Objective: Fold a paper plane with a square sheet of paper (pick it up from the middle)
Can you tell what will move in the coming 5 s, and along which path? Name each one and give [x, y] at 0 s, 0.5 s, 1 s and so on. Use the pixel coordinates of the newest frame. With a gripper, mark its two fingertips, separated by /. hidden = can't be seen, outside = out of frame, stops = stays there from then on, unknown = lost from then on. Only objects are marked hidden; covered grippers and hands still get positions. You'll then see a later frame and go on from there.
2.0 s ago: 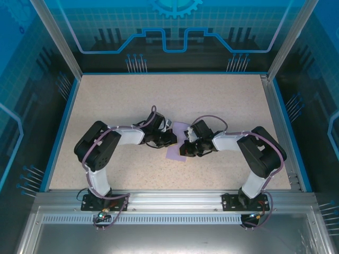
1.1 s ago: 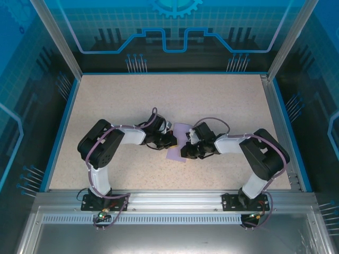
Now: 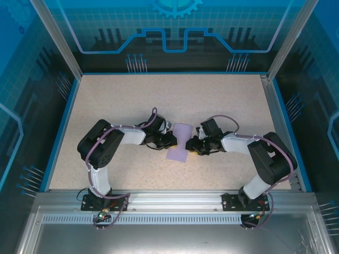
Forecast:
purple sheet of paper: [180, 143] [179, 143] [179, 143] [179, 143] [179, 143] [180, 142] [184, 135] [191, 128] [200, 137] [181, 144] [181, 144]
robot's left gripper: [176, 145]/[177, 145] [176, 145]/[177, 145] [176, 145]/[177, 145] [176, 146]/[176, 145] [176, 146]/[176, 145] [175, 145]/[176, 145] [174, 143]/[176, 142] [157, 129]/[162, 127] [136, 133]/[144, 128] [132, 136]/[142, 131] [153, 132]/[162, 126]
robot's right gripper: [186, 148]/[190, 150] [186, 149]/[190, 150] [186, 148]/[190, 150] [185, 146]/[188, 148] [185, 146]/[188, 148] [183, 145]/[186, 147] [183, 146]/[184, 147] [195, 129]/[196, 129] [201, 137]/[202, 137] [169, 144]/[177, 143] [174, 150]/[176, 150]

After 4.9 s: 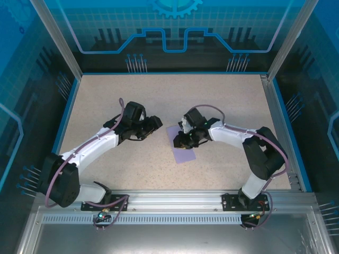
robot's left gripper: [152, 131]/[160, 125] [165, 133]/[171, 128] [172, 132]/[177, 128] [171, 133]/[176, 130] stops
robot's right gripper: [175, 147]/[177, 147] [171, 155]/[173, 156] [175, 146]/[179, 147] [187, 151]/[192, 153] [188, 153]/[192, 155] [185, 151]/[188, 152] [187, 145]/[192, 147] [186, 147]/[190, 148] [182, 146]/[187, 148] [182, 154]/[189, 157] [173, 162]/[181, 166]

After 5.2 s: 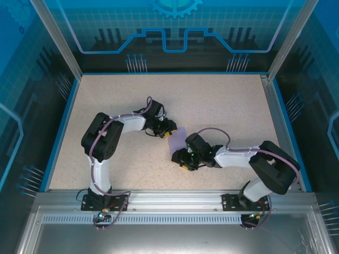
robot's left gripper: [171, 134]/[176, 131] [171, 134]/[176, 131] [171, 135]/[176, 131] [171, 133]/[176, 130] [166, 134]/[173, 131] [176, 147]/[184, 149] [178, 159]/[187, 168] [177, 154]/[185, 162] [180, 156]/[181, 156] [177, 151]/[178, 151] [179, 151]/[179, 151]
robot's right gripper: [173, 160]/[180, 165] [182, 149]/[189, 154] [180, 142]/[186, 146] [181, 140]/[183, 141] [183, 143]/[183, 144] [182, 141]/[184, 143] [182, 139]/[183, 140] [183, 140]/[184, 141] [183, 140]/[185, 141] [188, 137]/[191, 140] [184, 135]/[190, 138]

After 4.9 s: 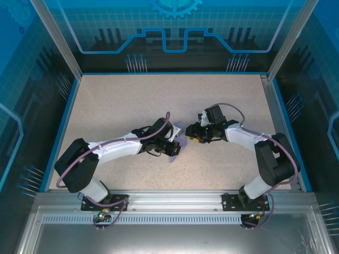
robot's left gripper: [179, 151]/[179, 151] [178, 152]/[179, 152] [177, 152]/[177, 152] [174, 151]/[175, 151] [173, 150]/[173, 150] [171, 149]/[172, 149] stops
robot's right gripper: [185, 135]/[191, 138] [185, 133]/[187, 135] [181, 137]/[183, 137] [181, 138]/[182, 138] [181, 138]/[182, 138] [180, 138]/[182, 138] [180, 138]/[182, 138] [180, 138]/[182, 138] [180, 138]/[182, 138] [180, 138]/[182, 138] [186, 132]/[188, 133]

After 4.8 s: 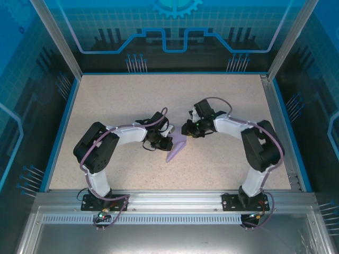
robot's right gripper: [182, 134]/[185, 135] [184, 150]/[184, 150] [169, 158]/[169, 158] [168, 159]/[168, 159] [169, 159]/[169, 159] [169, 160]/[169, 160] [168, 161]/[168, 161] [170, 155]/[170, 155] [172, 154]/[172, 154] [173, 156]/[173, 156] [180, 145]/[180, 145]

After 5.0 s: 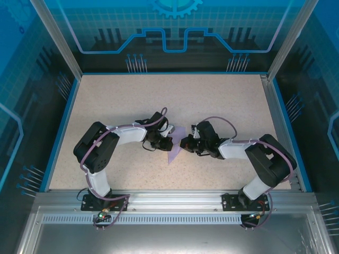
robot's right gripper: [180, 145]/[180, 145] [178, 148]/[178, 148] [179, 147]/[179, 147] [182, 144]/[182, 144] [183, 145]/[184, 145] [185, 140]/[186, 140] [185, 143]/[185, 143] [186, 143]/[187, 143] [180, 145]/[180, 145] stops

